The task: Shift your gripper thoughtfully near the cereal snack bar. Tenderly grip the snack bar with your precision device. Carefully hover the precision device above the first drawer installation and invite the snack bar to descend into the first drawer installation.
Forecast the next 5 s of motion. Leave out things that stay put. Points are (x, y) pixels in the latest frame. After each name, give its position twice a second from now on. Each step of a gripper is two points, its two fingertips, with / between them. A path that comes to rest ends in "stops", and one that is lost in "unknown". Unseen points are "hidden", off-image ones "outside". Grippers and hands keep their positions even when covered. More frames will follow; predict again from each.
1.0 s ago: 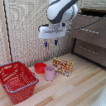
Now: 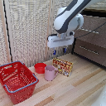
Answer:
yellow and red snack bar box: (63, 67) (63, 67) (63, 67) (62, 67) (62, 67) (63, 63) (65, 49) (65, 37) (65, 30) (67, 22) (69, 10)
gripper: (64, 52)/(56, 53) (66, 56)/(58, 57) (67, 59)/(58, 61) (66, 64)/(58, 66) (63, 65)/(59, 66) (63, 59)/(61, 60) (64, 46)/(62, 47) (64, 34)/(62, 35) (65, 27)/(62, 28) (67, 20)/(64, 20) (69, 7)/(66, 7)

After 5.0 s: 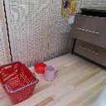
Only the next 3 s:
yellow and red snack bar box: (69, 10) (74, 0) hidden hidden hidden hidden (94, 8)
gripper: (69, 7)/(66, 7) outside outside outside outside outside (98, 3)/(95, 4)

